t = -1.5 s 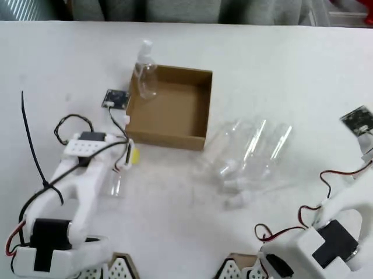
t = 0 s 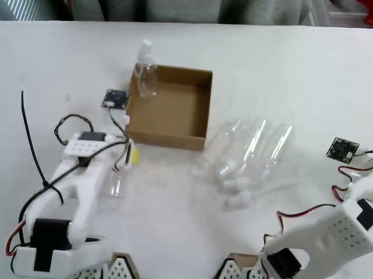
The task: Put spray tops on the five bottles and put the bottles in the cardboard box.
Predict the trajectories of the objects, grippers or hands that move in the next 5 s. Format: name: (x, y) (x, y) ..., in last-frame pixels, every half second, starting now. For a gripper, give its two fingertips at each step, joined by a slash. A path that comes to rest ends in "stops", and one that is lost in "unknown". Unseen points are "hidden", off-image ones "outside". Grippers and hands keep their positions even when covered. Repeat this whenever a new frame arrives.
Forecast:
white spray top: hidden hidden hidden hidden hidden hidden hidden hidden hidden (249, 123) (216, 109)
right gripper: outside outside outside outside outside outside outside (338, 160)/(350, 158) (313, 149)/(327, 151) (255, 132)/(271, 131) (206, 108)/(225, 105)

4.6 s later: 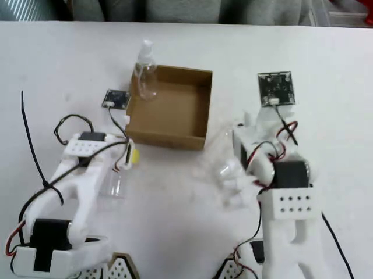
clear plastic bottle: (115, 170) (113, 171) hidden hidden hidden (115, 141) stops
white spray top: (249, 123) (208, 105) (188, 90) (173, 78) (151, 66) (129, 54) (120, 51) (118, 54) (115, 57) (110, 60) (113, 74)
left gripper: (107, 156)/(132, 158) (106, 155)/(132, 159) (104, 148)/(132, 152) (104, 139)/(133, 144) (105, 134)/(134, 139) (105, 128)/(134, 134) stops
right gripper: (242, 128)/(258, 126) (197, 103)/(216, 100) (176, 86)/(197, 81) (159, 74)/(182, 67) (136, 62)/(161, 55) (112, 50)/(140, 42) (101, 47)/(129, 39) (98, 49)/(125, 43) (96, 52)/(121, 46) (93, 57)/(116, 52) (98, 72)/(119, 68)

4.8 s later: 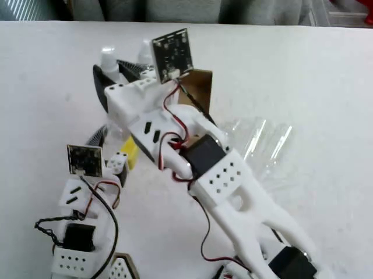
clear plastic bottle: (115, 141) (115, 141) (115, 141) (114, 141) (114, 141) (114, 141) (114, 140) (107, 128) (100, 109) (106, 101) (113, 93)
white spray top: (110, 67) (117, 84) (113, 96) (112, 103) (113, 107) (113, 109) (113, 109) (101, 101) (86, 106) (95, 89) (105, 71)
left gripper: (106, 125)/(133, 134) (107, 126)/(133, 136) (106, 126)/(132, 137) (105, 126)/(132, 137) (104, 126)/(131, 137) (103, 126)/(133, 133) (103, 125)/(134, 127) (94, 112)/(129, 112) (73, 113)/(122, 97) (85, 99)/(127, 89) (96, 85)/(133, 81)
right gripper: (94, 65)/(117, 60) (103, 84)/(123, 80) (100, 98)/(120, 93) (101, 107)/(121, 103) (103, 114)/(122, 112) (104, 110)/(126, 115) (138, 97)/(153, 100) (188, 116)/(195, 113) (215, 121)/(220, 117) (218, 123)/(222, 120) (220, 126)/(224, 123)

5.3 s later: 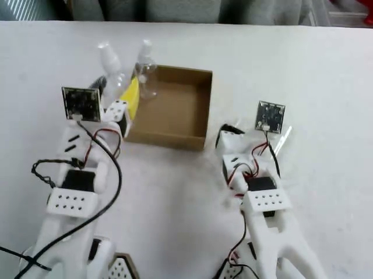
clear plastic bottle: (117, 88) (125, 88) (133, 87) (137, 87) (139, 88) (139, 88) (138, 88) (138, 88) (138, 89) (138, 90) (138, 102)
white spray top: (110, 61) (121, 64) (131, 67) (136, 68) (138, 67) (138, 67) (136, 66) (136, 66) (136, 67) (136, 67) (134, 83)
left gripper: (103, 76)/(136, 77) (113, 73)/(144, 74) (123, 71)/(152, 72) (128, 69)/(156, 70) (130, 69)/(157, 70) (130, 69)/(157, 70) (129, 70)/(156, 71) (129, 72)/(155, 73) (129, 74)/(155, 76) (129, 77)/(155, 78) (126, 78)/(169, 85)

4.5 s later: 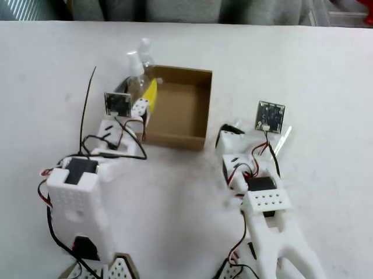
clear plastic bottle: (138, 90) (138, 102) stops
white spray top: (136, 67) (134, 83) (136, 81) stops
left gripper: (129, 77)/(155, 78) (126, 78)/(169, 85) (126, 82)/(166, 90) (123, 89)/(164, 96) (122, 101)/(164, 109) (127, 113)/(173, 125) (177, 114)/(202, 124) (224, 117)/(242, 125) (223, 123)/(245, 136) (218, 124)/(239, 137) (216, 129)/(236, 145)
right gripper: (221, 127)/(226, 124) (221, 127)/(226, 124) (221, 127)/(226, 124) (221, 127)/(226, 124) (229, 128)/(234, 125) (268, 133)/(274, 130) (295, 175)/(300, 175) (301, 198)/(305, 198) (291, 206)/(295, 205) stops

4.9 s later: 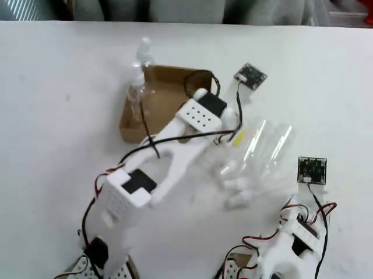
clear plastic bottle: (220, 146) (220, 146) (220, 149) (222, 151) (191, 154) (140, 157) (89, 161) (69, 173) (64, 176) (63, 178) (63, 179)
clear plastic bottle: (248, 148) (251, 148) (256, 151) stops
clear plastic bottle: (274, 151) (275, 151) (280, 153) stops
left gripper: (216, 129)/(236, 144) (216, 131)/(237, 146) (217, 136)/(237, 152) (218, 139)/(238, 155) (187, 142)/(208, 156) (134, 146)/(157, 157) (82, 151)/(107, 158) (61, 165)/(86, 168) (53, 166)/(78, 166) (49, 163)/(74, 161) (48, 165)/(76, 164)

